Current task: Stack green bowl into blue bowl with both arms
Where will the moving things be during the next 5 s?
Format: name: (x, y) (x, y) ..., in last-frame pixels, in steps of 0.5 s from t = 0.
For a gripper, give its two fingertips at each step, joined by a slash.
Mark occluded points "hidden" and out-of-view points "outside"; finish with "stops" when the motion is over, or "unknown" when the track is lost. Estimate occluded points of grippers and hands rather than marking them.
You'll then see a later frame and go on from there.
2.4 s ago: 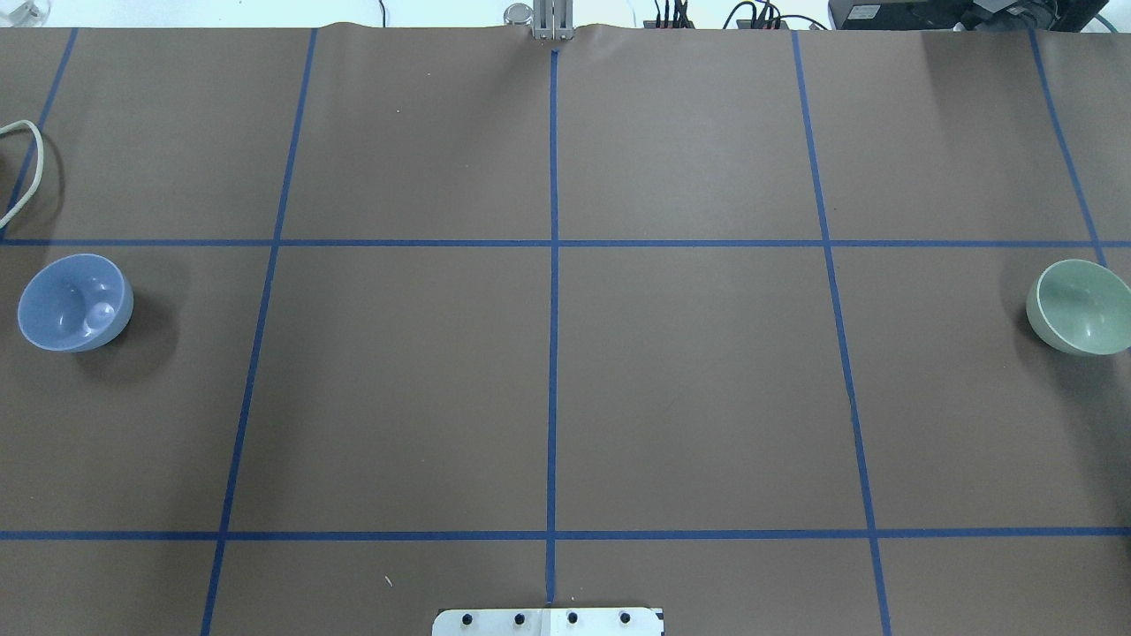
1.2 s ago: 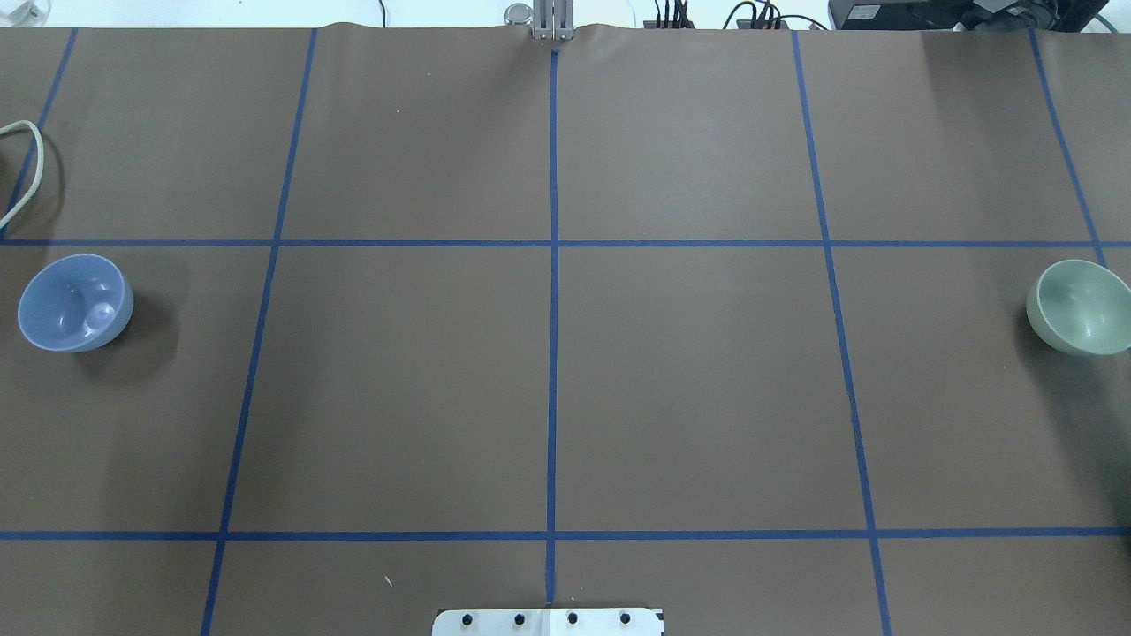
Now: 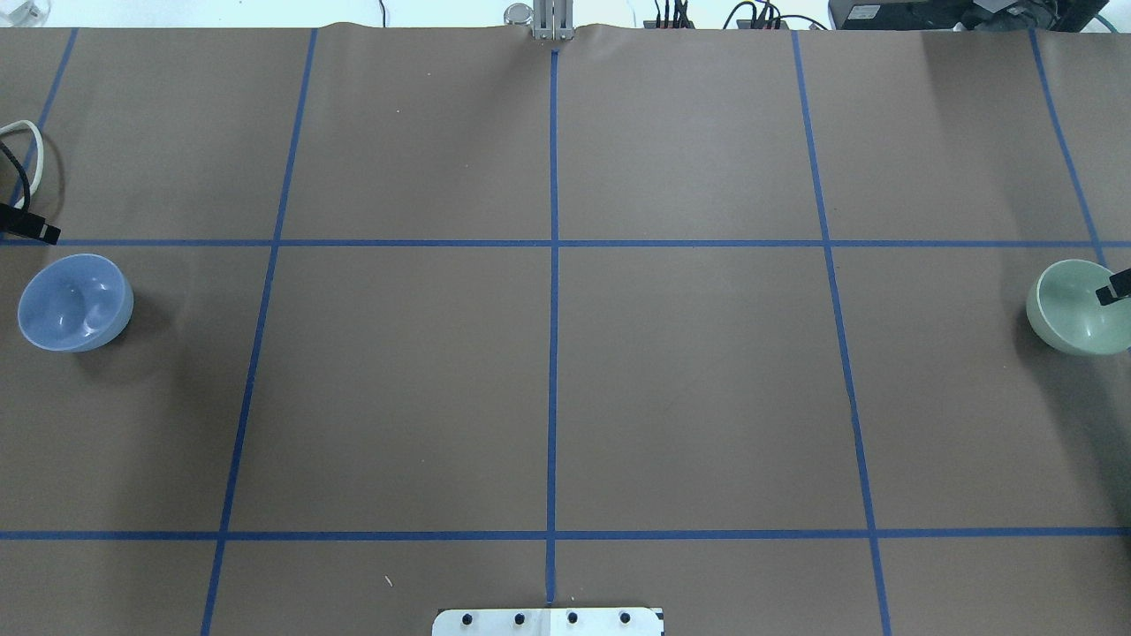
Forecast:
blue bowl: (74, 302) (74, 302) (74, 302) (74, 302) (74, 302) (74, 302) (74, 302) (73, 301) (75, 300) (120, 278) (250, 241)
green bowl: (1082, 307) (1082, 307) (1082, 307) (1082, 307) (1082, 307) (1082, 307) (1082, 307) (1085, 310) (1088, 313) (1063, 290) (1006, 230)
robot's left gripper: outside/(54, 235) (16, 228)/(71, 243) (28, 240)/(83, 256) (26, 252)/(81, 270) (8, 273)/(62, 291) (14, 281)/(61, 297) (31, 286)/(67, 299) (38, 288)/(66, 298) (52, 292)/(60, 295) (97, 280)/(100, 281) (220, 232)/(223, 233)
robot's right gripper: (1101, 298)/outside (1122, 326)/outside (1125, 331)/outside (1121, 327)/outside (1118, 322)/outside (1114, 316)/outside (1115, 311)/outside (1120, 312)/outside (1126, 311)/(1129, 310) (1104, 292)/(1107, 291) (1043, 231)/(1046, 231)

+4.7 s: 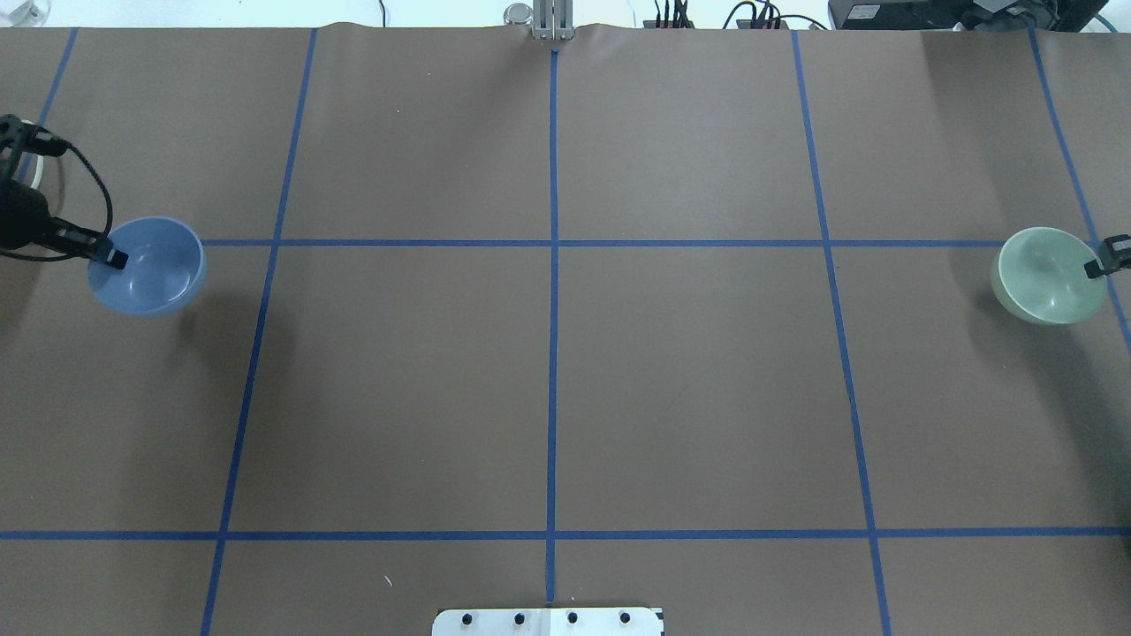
blue bowl: (147, 265) (324, 239) (472, 286) (539, 325) (552, 337) (561, 347) stops
green bowl: (1048, 276) (977, 206) (919, 190) (871, 186) (839, 179) (815, 175) (811, 174) (773, 183) (685, 222) (606, 273) (579, 324)
robot's left gripper: (133, 253)/(136, 254) (302, 244)/(306, 244) (436, 298)/(439, 298) (502, 332)/(506, 332) (515, 350)/(519, 350) (513, 352)/(517, 352) (506, 352)/(527, 352) (447, 327)/(510, 324) (262, 235)/(322, 241) (43, 145)/(98, 157) outside
robot's right gripper: (1083, 269)/(1086, 269) (1019, 212)/(1022, 212) (954, 210)/(957, 211) (909, 194)/(912, 195) (866, 189)/(869, 189) (854, 188)/(857, 188) (852, 187)/(855, 188) (825, 193)/(828, 193) (726, 238)/(729, 238) (655, 286)/(659, 286) (629, 337)/(633, 338)

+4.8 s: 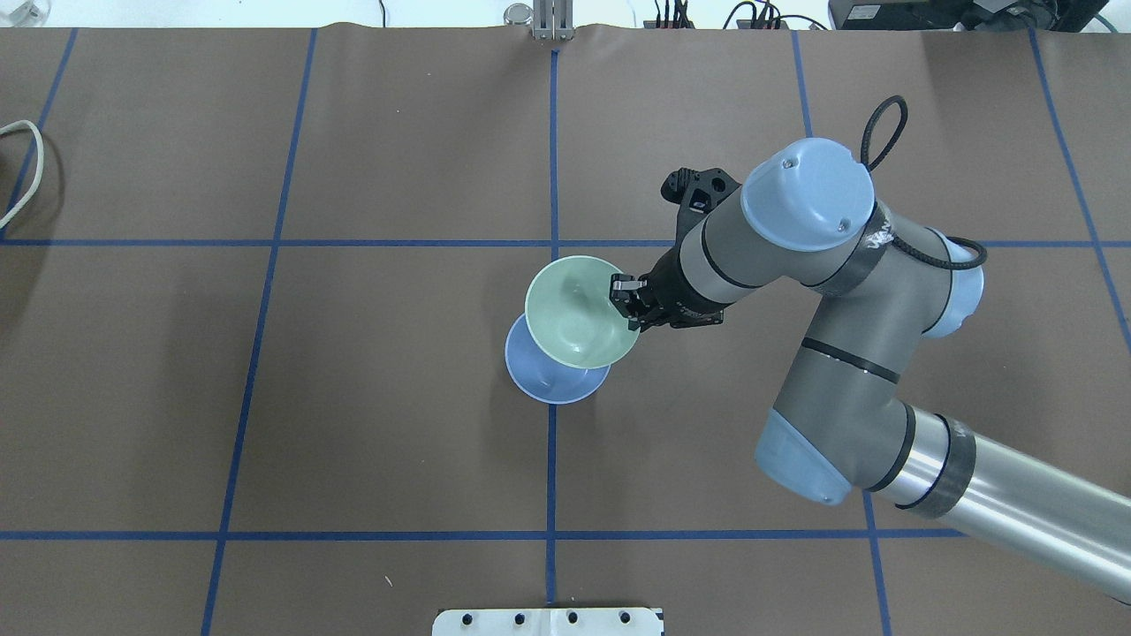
green bowl: (581, 313) (573, 351) (564, 361) (565, 355) (556, 341) (554, 335) (552, 334) (555, 346) stops
robot's right gripper: (634, 321)/(637, 322) (625, 360)/(629, 361) (612, 368)/(616, 369) (615, 359)/(618, 360) (607, 346)/(611, 346) (604, 339)/(608, 340) (602, 338)/(605, 338) (598, 334)/(612, 335) (579, 318)/(644, 320) (639, 235)/(706, 238) (817, 157)/(883, 159)

